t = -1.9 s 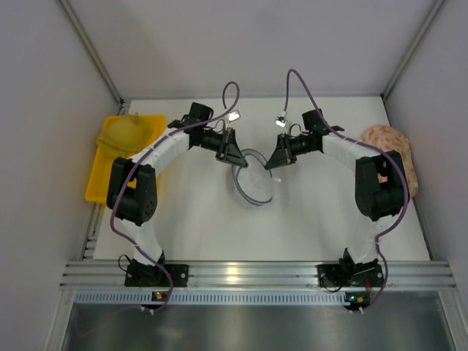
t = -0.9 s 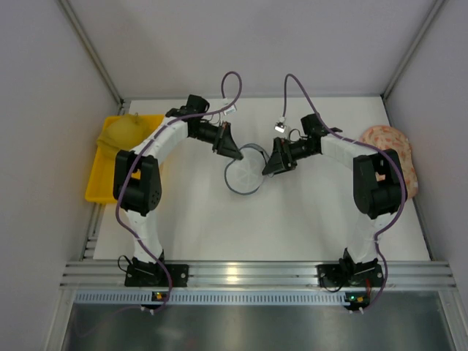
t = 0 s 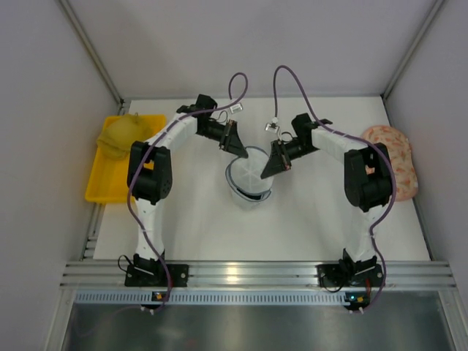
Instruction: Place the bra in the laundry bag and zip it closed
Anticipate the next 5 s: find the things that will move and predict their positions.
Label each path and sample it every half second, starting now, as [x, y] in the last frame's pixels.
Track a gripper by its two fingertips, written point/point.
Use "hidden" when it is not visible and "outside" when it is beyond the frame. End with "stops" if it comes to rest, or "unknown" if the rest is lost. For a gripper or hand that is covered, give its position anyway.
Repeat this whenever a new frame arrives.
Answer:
white mesh laundry bag: [249, 178] [252, 189] [254, 184] [253, 183] [252, 185] [253, 187] [255, 188] [256, 186] [256, 185] [260, 186] [261, 186]
robot's left gripper: [248, 155]/[248, 155] [226, 137]/[232, 145] [229, 145]/[234, 161] [270, 205]/[262, 220] [278, 194]/[272, 206] [271, 192]/[271, 192] [267, 194]/[267, 194] [257, 188]/[257, 188] [246, 182]/[246, 182] [243, 185]/[243, 185] [241, 174]/[241, 174]
robot's right gripper: [261, 178]/[261, 178] [263, 189]/[263, 189] [260, 179]/[260, 179] [258, 178]/[258, 179] [256, 181]/[256, 181] [256, 181]/[257, 182] [259, 180]/[259, 180] [262, 176]/[262, 177] [268, 172]/[269, 174] [286, 166]/[295, 166] [270, 183]/[280, 169]

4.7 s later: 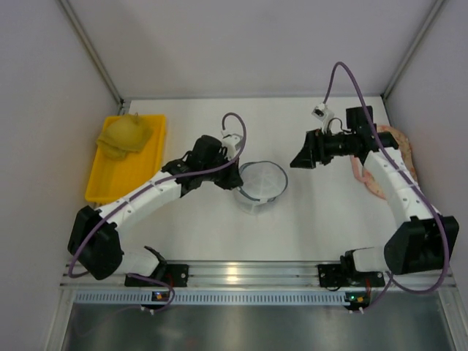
white mesh laundry bag: [261, 186] [260, 185] [253, 186] [239, 177] [237, 176] [238, 178] [242, 184] [239, 177] [239, 178] [238, 178] [237, 184]
robot's left gripper: [242, 183]/[242, 183] [240, 172]/[240, 172] [230, 178]/[230, 178] [230, 180]/[230, 180] [232, 176]/[232, 176] [231, 174]/[231, 174] [222, 166]/[222, 166] [227, 160]/[227, 160] [232, 160]/[232, 160] [231, 160]/[231, 160] [220, 155]/[220, 155]
robot's right gripper: [290, 165]/[301, 160] [263, 186]/[272, 173] [261, 199]/[262, 194] [258, 173]/[263, 162] [238, 191]/[242, 175] [237, 181]/[237, 181] [249, 182]/[249, 182] [259, 185]/[261, 171] [237, 182]/[242, 168] [235, 173]/[235, 173] [249, 182]/[249, 182]

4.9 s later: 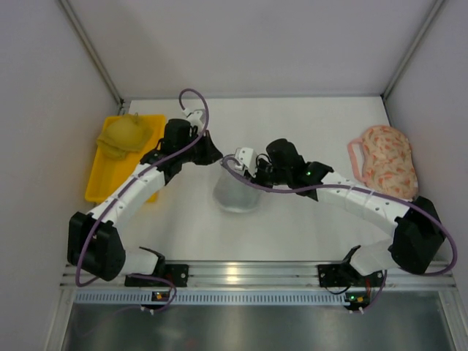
white mesh laundry bag: [238, 184] [236, 180] [237, 178] [236, 178] [236, 176] [236, 173] [240, 174] [241, 176] [239, 176] [236, 175] [232, 174]
robot's left gripper: [222, 155]/[222, 155] [221, 156]/[221, 156] [226, 157]/[226, 157] [228, 158]/[228, 158] [221, 154]/[221, 154] [222, 154]/[222, 154] [232, 158]/[232, 158] [233, 158]/[233, 158] [229, 157]/[229, 157] [220, 153]/[220, 153] [224, 151]/[224, 151]
robot's right gripper: [248, 181]/[248, 180] [256, 185]/[260, 172] [230, 173]/[236, 156] [229, 170]/[229, 170] [248, 178]/[248, 177] [262, 172]/[268, 158] [234, 178]/[239, 162] [235, 175]/[238, 162] [242, 169]/[242, 169] [256, 166]/[257, 165] [244, 159]/[250, 142]

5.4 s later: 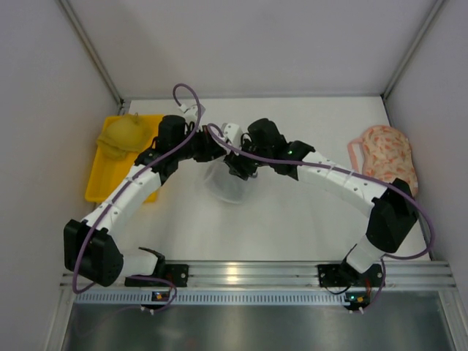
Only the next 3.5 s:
white mesh laundry bag: [230, 175] [231, 184] [249, 177] [267, 128] [264, 108] [263, 100] stops
robot's left gripper: [226, 152]/[226, 152] [226, 154]/[226, 154] [215, 146]/[226, 145] [199, 131]/[219, 129] [185, 135]/[205, 130] [180, 150]/[201, 146] [175, 157]/[196, 157] [182, 166]/[204, 171]
robot's right gripper: [230, 172]/[236, 159] [239, 168]/[239, 167] [250, 167]/[250, 166] [274, 109]/[275, 108] [263, 92]/[263, 91] [250, 114]/[254, 96] [268, 97]/[284, 72] [312, 163]/[336, 145]

